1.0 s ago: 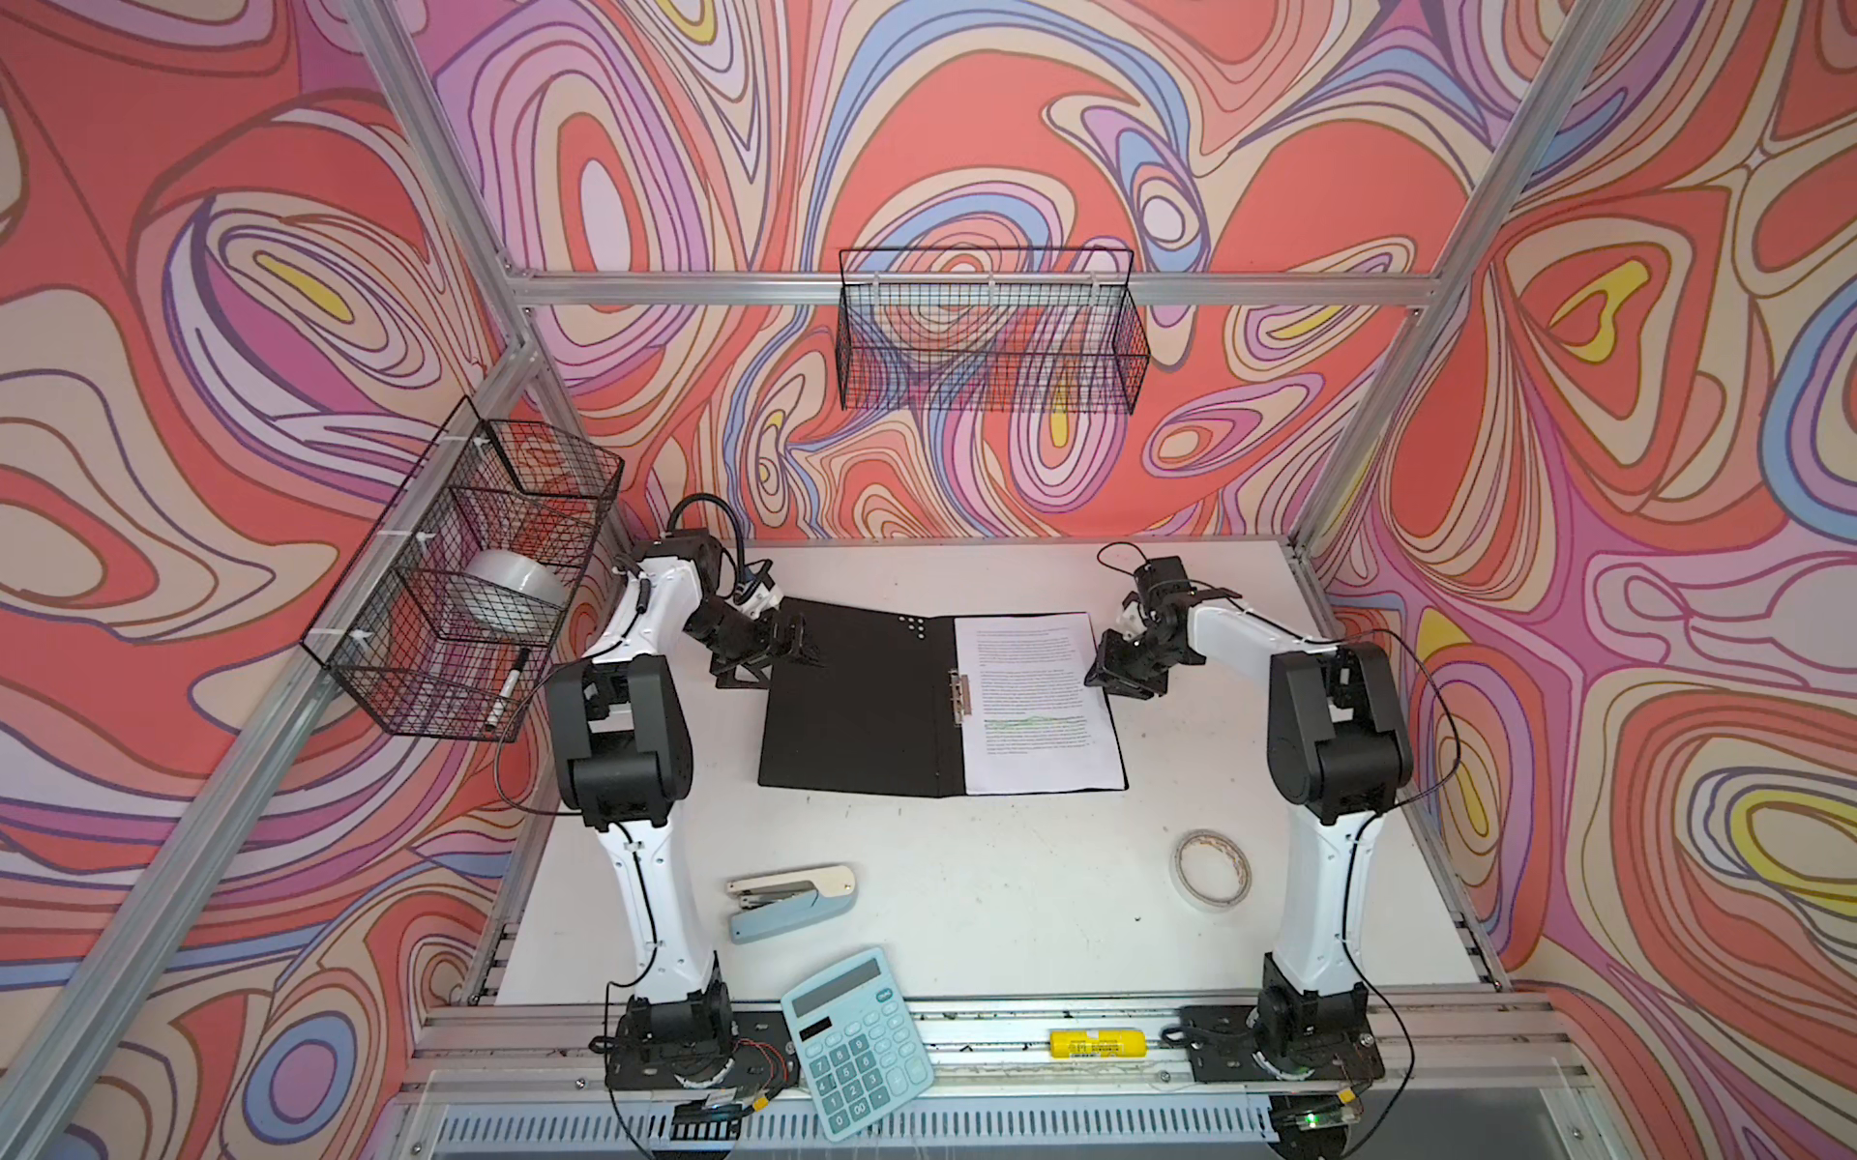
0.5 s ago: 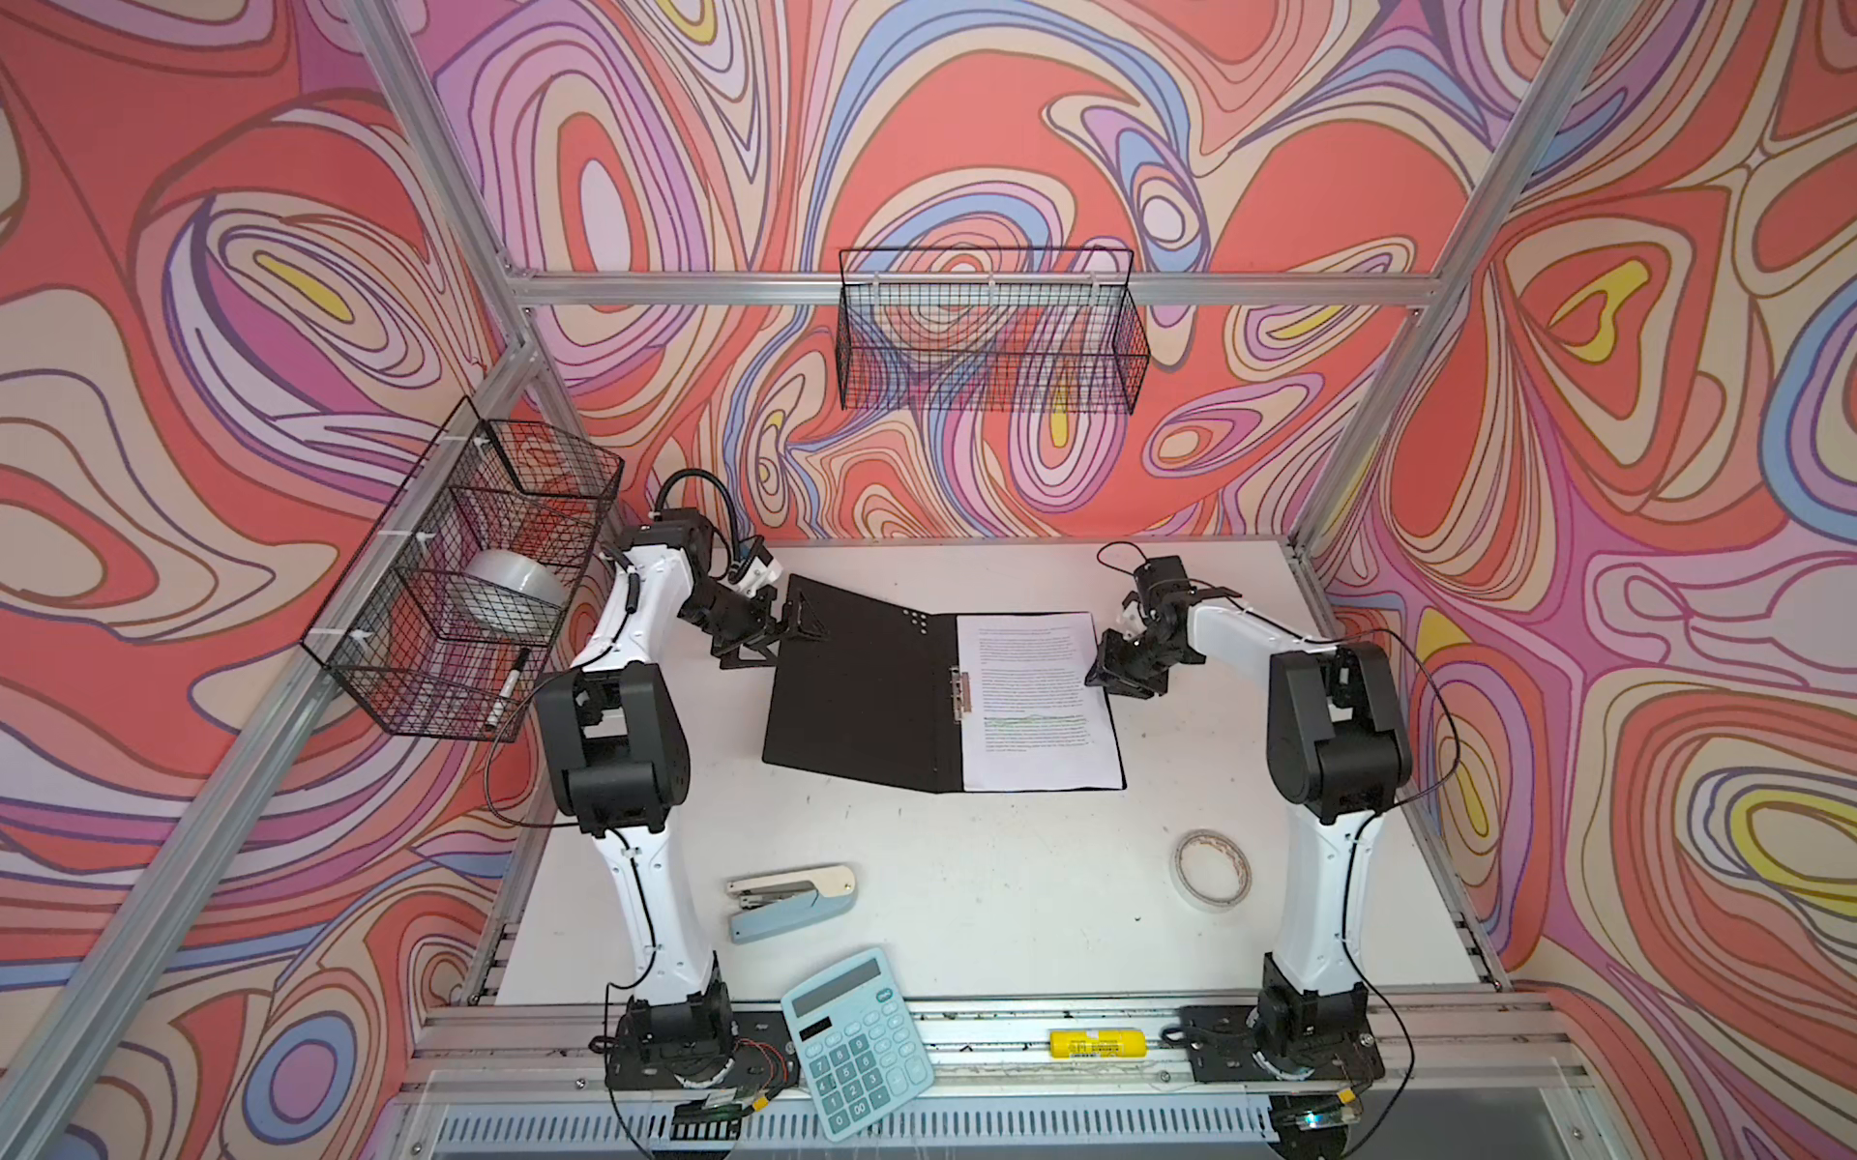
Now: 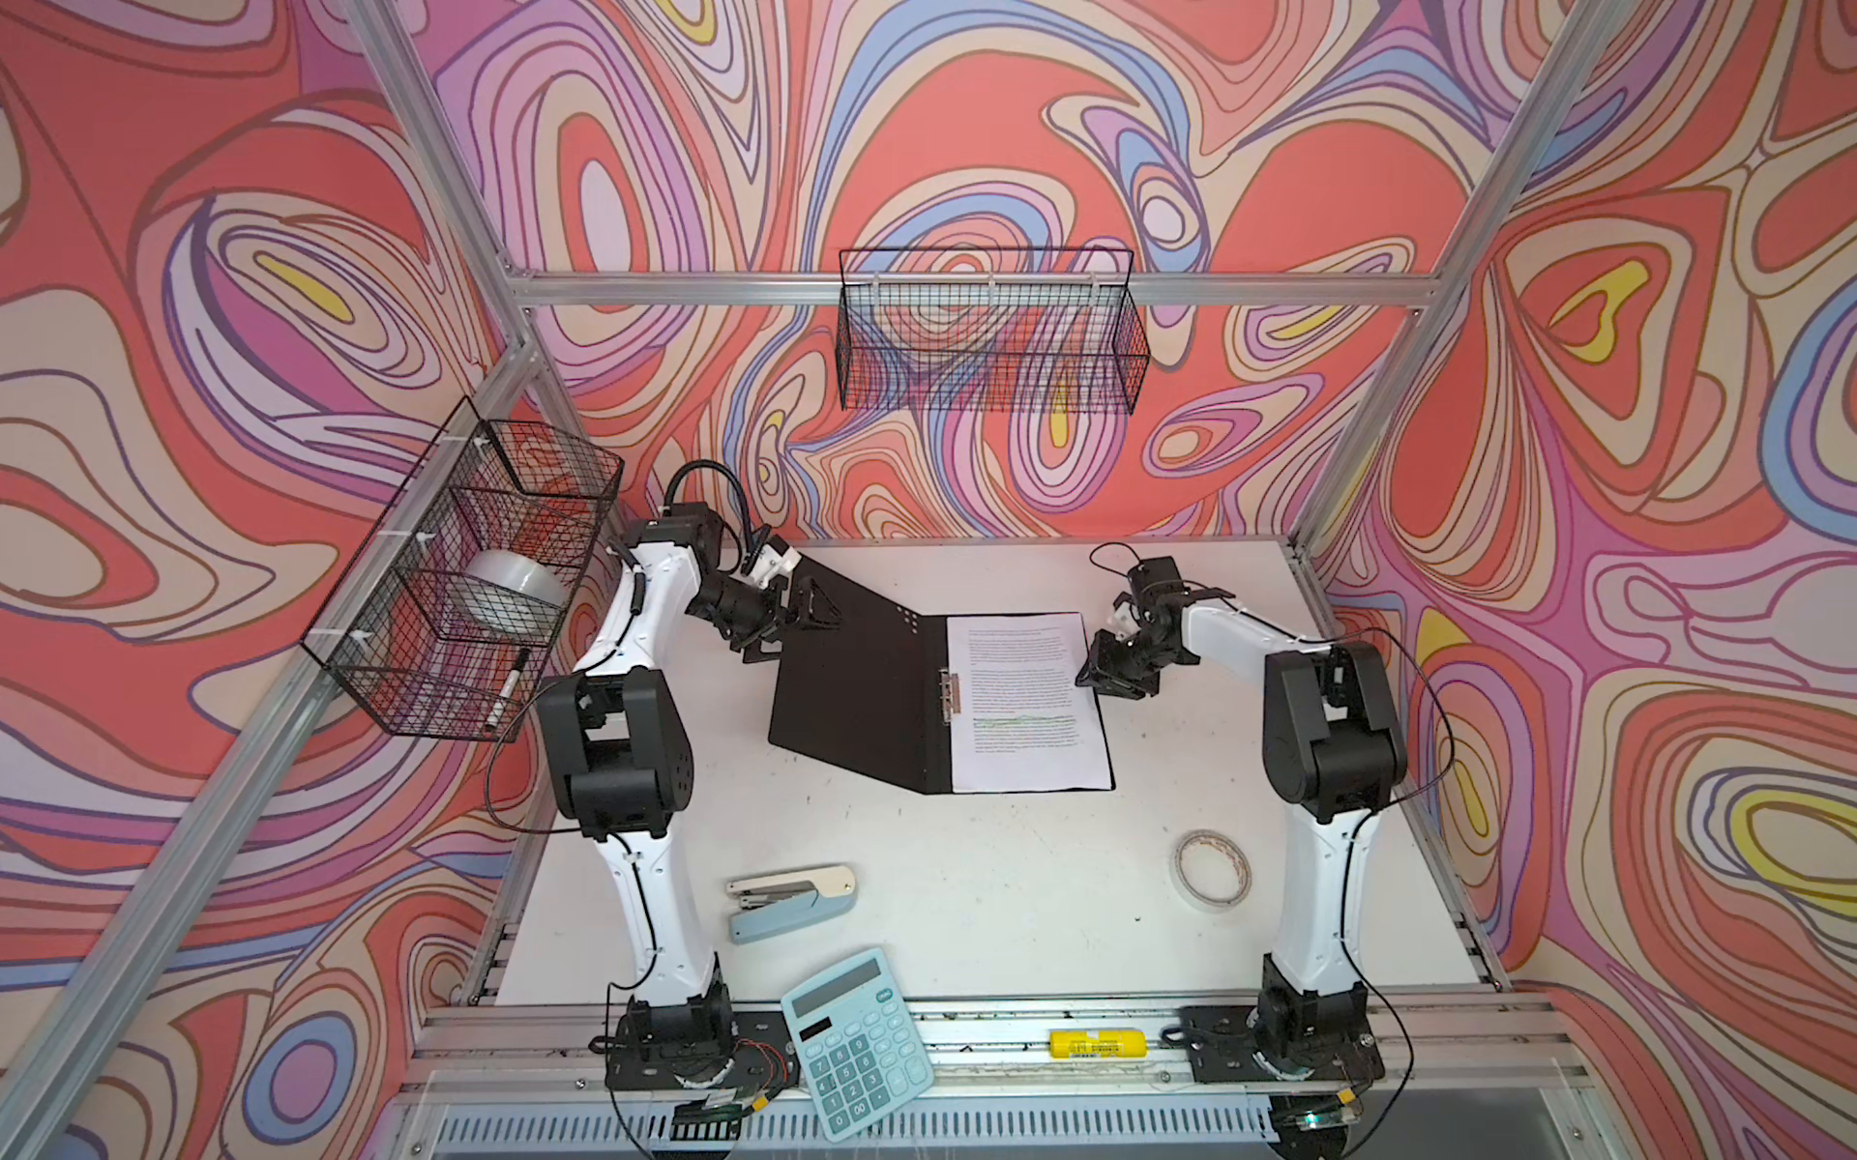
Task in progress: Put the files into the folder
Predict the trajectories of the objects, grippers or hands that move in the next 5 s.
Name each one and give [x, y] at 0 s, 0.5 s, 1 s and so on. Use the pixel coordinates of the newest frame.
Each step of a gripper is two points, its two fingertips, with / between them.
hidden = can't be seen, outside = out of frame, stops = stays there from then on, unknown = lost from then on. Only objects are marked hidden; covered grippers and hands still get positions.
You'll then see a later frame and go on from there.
white folder with black lining: [940, 687] [940, 684] [938, 683] [936, 681] [939, 682] [959, 685] [975, 687] [978, 685] [980, 686] stops
robot's left gripper: [803, 652]/[845, 625] [810, 650]/[849, 621] [815, 639]/[855, 611] [832, 641]/[872, 615] [835, 639]/[877, 614] [863, 616]/[907, 600] [931, 616]/[974, 606] [930, 614]/[973, 605] [869, 593]/[914, 583] [860, 643]/[907, 632] [857, 654]/[906, 644]
robot's right gripper: [1076, 684]/[1096, 692] [1073, 684]/[1093, 692] [1068, 683]/[1087, 691] [1047, 684]/[1067, 692] [1043, 685]/[1064, 693] [1043, 640]/[1065, 651] [1002, 604]/[1010, 624] [999, 581]/[999, 602] [1000, 590]/[1008, 609] [1039, 645]/[1061, 659] [1049, 702]/[1074, 714]

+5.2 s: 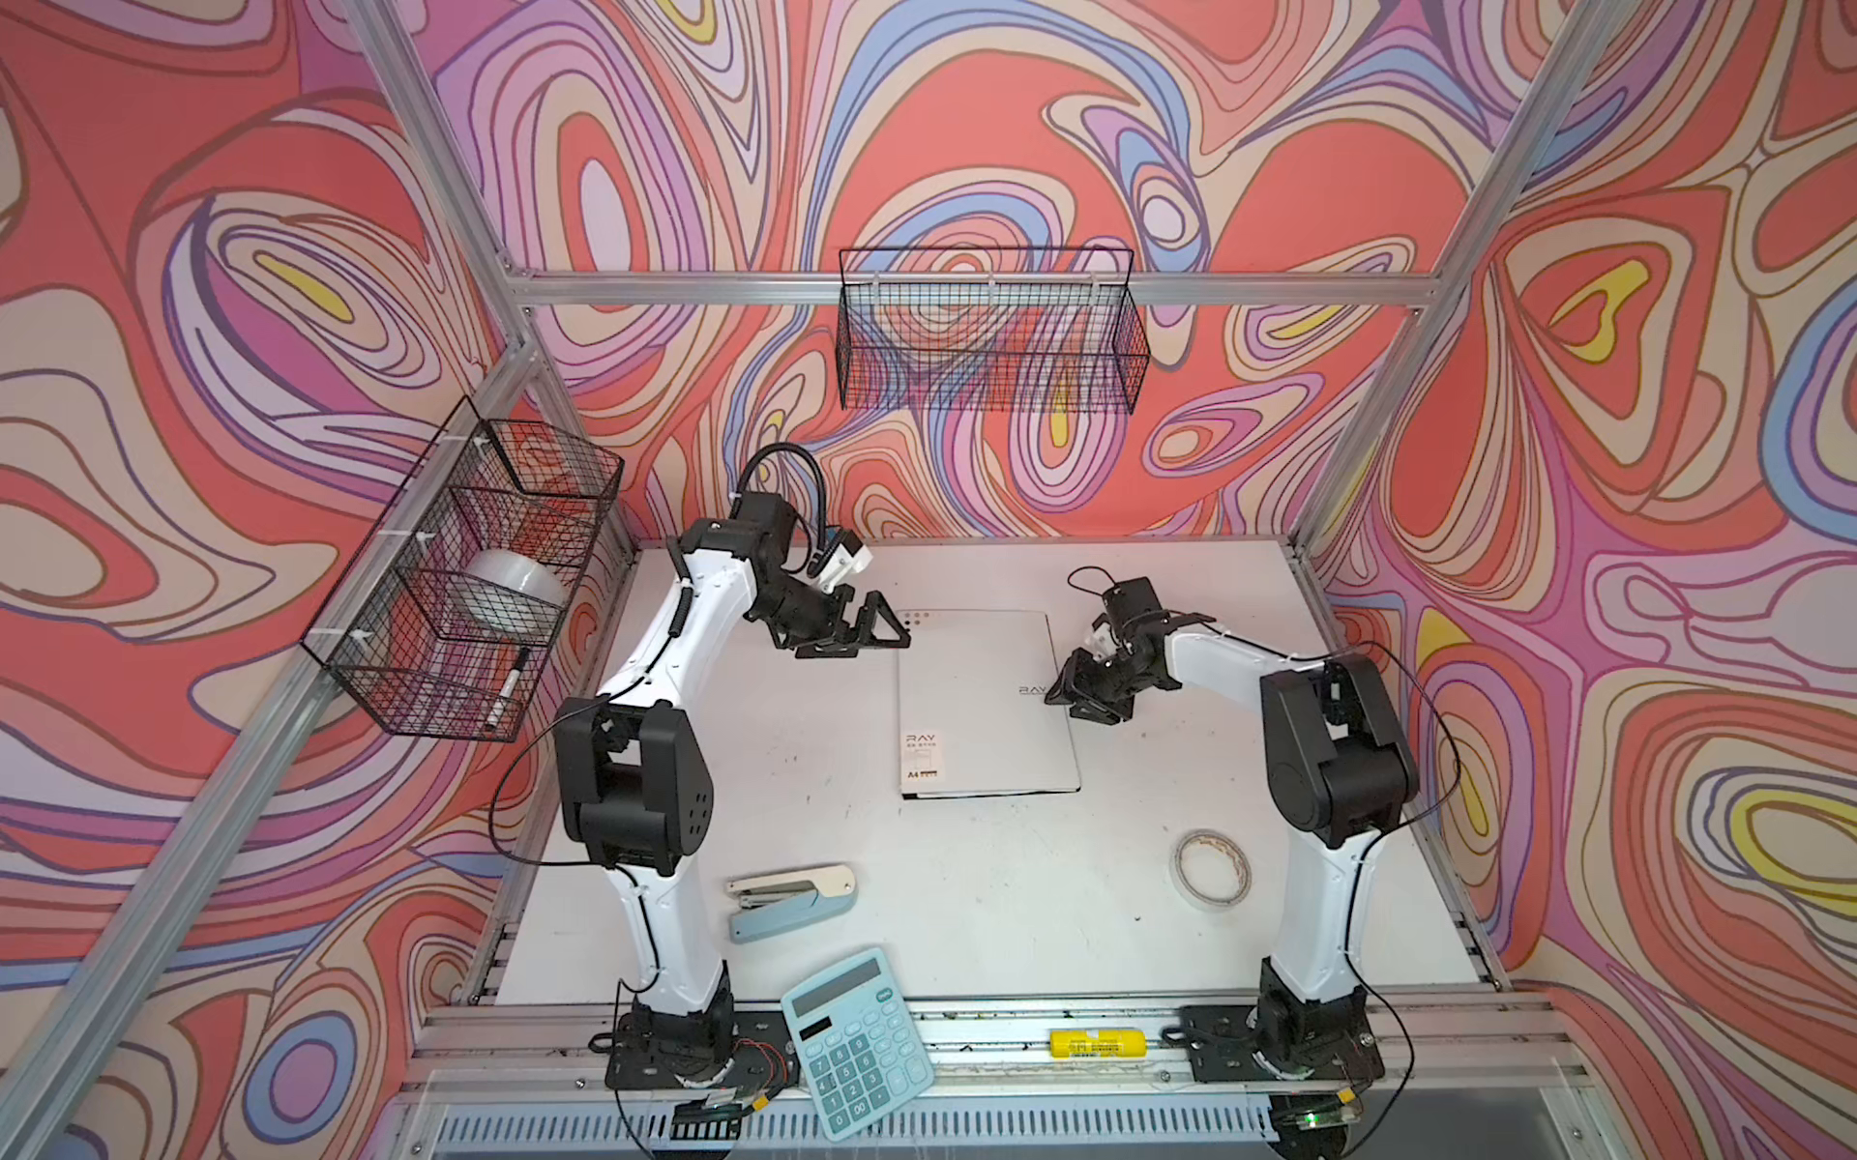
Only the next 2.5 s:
robot's left gripper: [857, 652]/[906, 643] [844, 649]/[894, 641] [762, 656]/[829, 658] [727, 703]/[796, 702] [724, 724]/[793, 725] [721, 702]/[790, 702]
robot's right gripper: [1046, 700]/[1069, 713] [1023, 698]/[1045, 709] [1065, 631]/[1116, 646] [1131, 644]/[1198, 650] [1197, 685]/[1268, 702] [1184, 671]/[1252, 683]

